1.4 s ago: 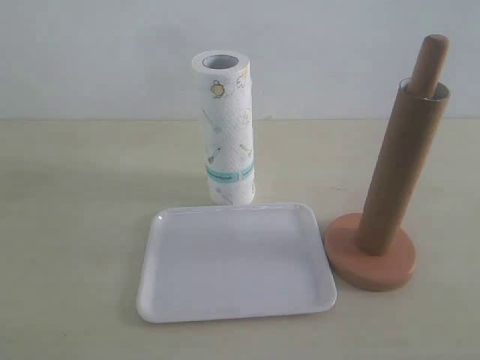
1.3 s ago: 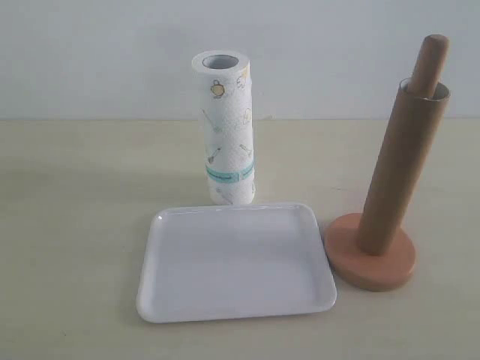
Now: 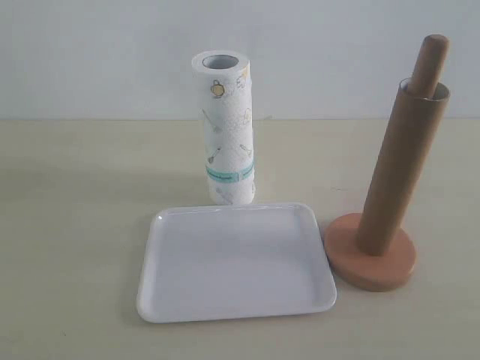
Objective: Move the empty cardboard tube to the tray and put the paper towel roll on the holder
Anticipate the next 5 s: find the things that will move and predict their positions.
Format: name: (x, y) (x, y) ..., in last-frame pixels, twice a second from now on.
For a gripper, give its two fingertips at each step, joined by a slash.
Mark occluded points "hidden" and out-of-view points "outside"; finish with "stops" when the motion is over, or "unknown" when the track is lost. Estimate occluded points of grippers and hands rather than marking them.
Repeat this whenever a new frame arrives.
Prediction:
robot's right gripper: outside outside (478, 217)/outside (459, 217)/(460, 217) (420, 191)/(465, 185) (390, 183)/(429, 177) (373, 170)/(410, 162) (367, 173)/(426, 166) (367, 155)/(425, 153) (370, 151)/(432, 147) (351, 161)/(408, 144)

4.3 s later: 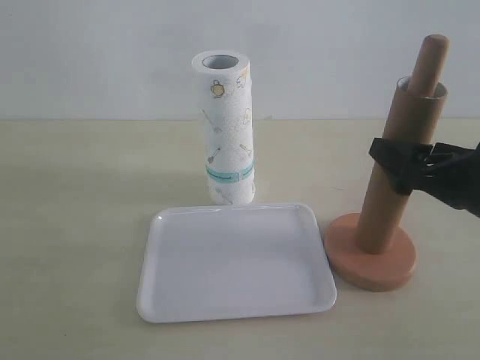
brown cardboard tube: (398, 165) (398, 165) (392, 171) (394, 168) (393, 162) (402, 141) (417, 111) (417, 81) (432, 39) (455, 5) (438, 24)
robot's right gripper: (374, 146)/(433, 150) (356, 154)/(415, 140) (357, 171)/(386, 157) (363, 162)/(393, 151) (361, 158)/(391, 147) (364, 146)/(395, 135) (384, 109)/(421, 95) (389, 64)/(425, 56) (382, 22)/(416, 15) outside outside

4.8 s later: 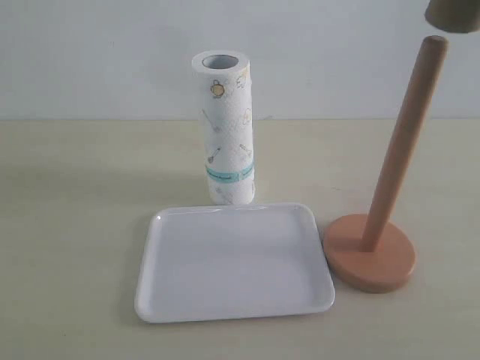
brown cardboard tube: (463, 0) (399, 59) (335, 119) (274, 161) (222, 141) (194, 155) (219, 195) (232, 226) (230, 231) (220, 227) (222, 248)
robot's right gripper: outside outside outside (233, 193)/(262, 155) (202, 148)/(236, 122) (176, 186)/(180, 133) (191, 208)/(196, 160) (229, 253)/(230, 216) (204, 244)/(209, 209) (202, 243)/(209, 208) (213, 256)/(222, 209)

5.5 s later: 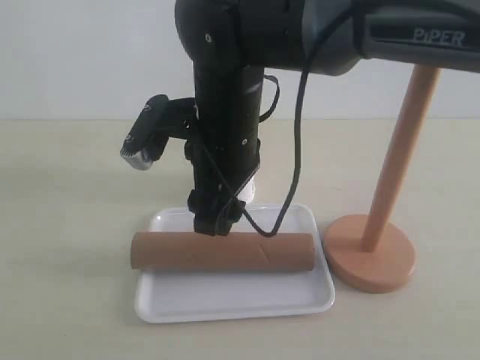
robot's right gripper: (217, 230)/(231, 186) (215, 167)/(215, 167) outside outside outside outside outside outside outside stops

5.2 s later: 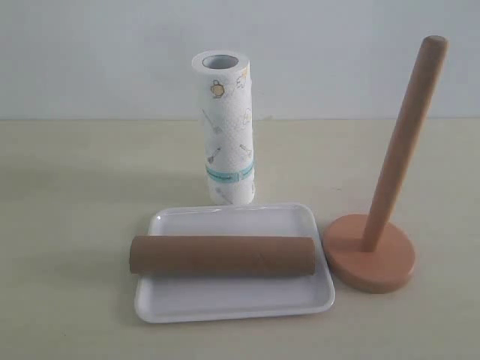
robot's left gripper: outside outside outside outside (73, 137)/(75, 139) (138, 127)/(163, 144) (174, 119)/(203, 131) (167, 119)/(205, 129) (165, 119)/(205, 137) (161, 107)/(204, 137) (184, 113)/(221, 139)

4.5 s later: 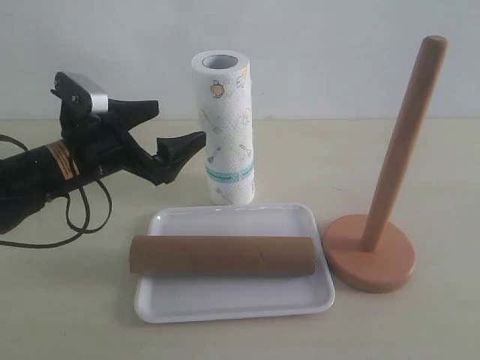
white patterned paper towel roll: (227, 128) (227, 128) (228, 128) (234, 127) (235, 127) (234, 126) (235, 126) (236, 126) (233, 103) (228, 63) (281, 24)
robot's left gripper: (161, 107)/(204, 137) (184, 113)/(221, 139) (198, 110)/(232, 137) (227, 108)/(260, 137) (229, 96)/(263, 122) (230, 100)/(262, 118) (236, 102)/(261, 118) (237, 102)/(261, 118) (237, 102)/(262, 119) (230, 58)/(258, 72) outside

